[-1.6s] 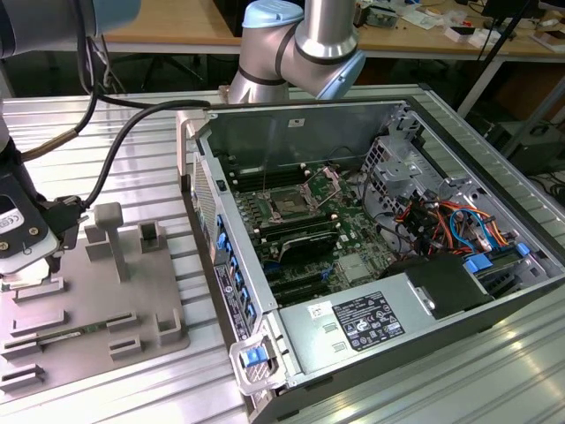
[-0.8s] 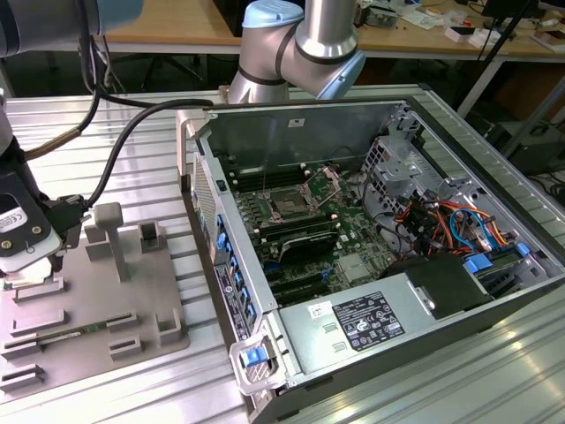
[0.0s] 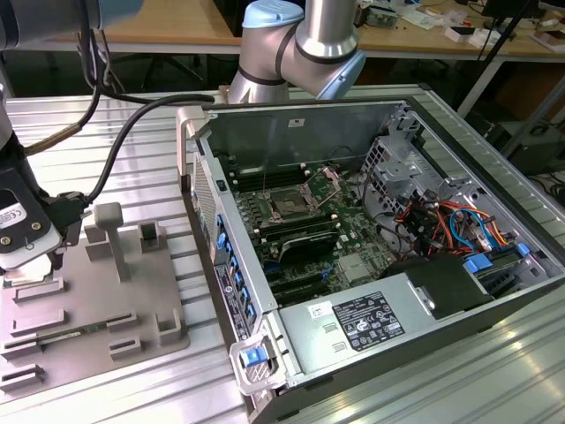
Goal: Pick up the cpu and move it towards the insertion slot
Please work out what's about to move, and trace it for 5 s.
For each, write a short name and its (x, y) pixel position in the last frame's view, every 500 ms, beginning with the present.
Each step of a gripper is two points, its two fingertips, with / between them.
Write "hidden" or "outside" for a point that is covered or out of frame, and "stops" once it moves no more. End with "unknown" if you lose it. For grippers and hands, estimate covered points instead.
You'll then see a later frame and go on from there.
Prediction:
silver square CPU: (27, 269) (27, 267) (27, 266) (27, 265) (27, 264) (27, 263) (26, 261) stops

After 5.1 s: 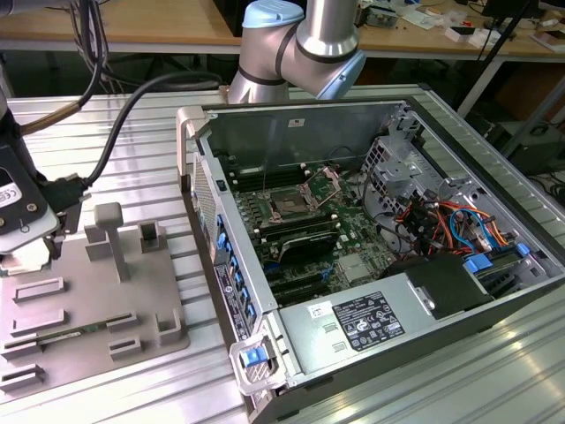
silver square CPU: (25, 257) (25, 257) (24, 256) (24, 255) (24, 254) (23, 252) (22, 250) stops
gripper: (60, 251)/(12, 257) (60, 250)/(12, 257) (59, 250)/(11, 256) (59, 249)/(11, 255) (59, 248)/(10, 254) (58, 246)/(9, 252) (58, 245)/(9, 251) (57, 244)/(8, 250) stops

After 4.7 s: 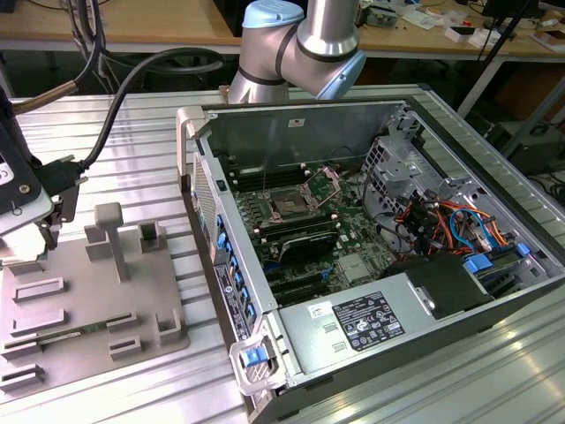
silver square CPU: (21, 246) (22, 246) (23, 245) (24, 244) (24, 242) (26, 239) (31, 238) (35, 237) (33, 229) (28, 219) (24, 209)
gripper: (56, 241)/(6, 247) (56, 240)/(6, 246) (56, 240)/(6, 246) (60, 239)/(11, 245) (59, 237)/(9, 242) (60, 235)/(10, 241) (68, 234)/(18, 239) (72, 232)/(22, 237) (67, 222)/(16, 227) (64, 214)/(11, 219) (61, 207)/(6, 212)

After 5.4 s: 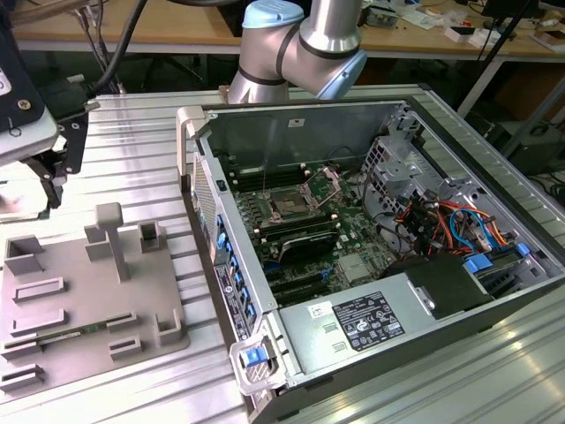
silver square CPU: (20, 201) (20, 200) (23, 200) (26, 199) (28, 199) (32, 198) (36, 198) (41, 198) (40, 196) (39, 193) (37, 190)
gripper: (58, 200)/(2, 205) (58, 199)/(2, 204) (62, 199)/(6, 204) (66, 198)/(10, 203) (66, 198)/(11, 203) (68, 198)/(13, 203) (76, 197)/(22, 201) (77, 197)/(23, 201) (77, 195)/(22, 200) (76, 192)/(21, 197) (75, 190)/(19, 194)

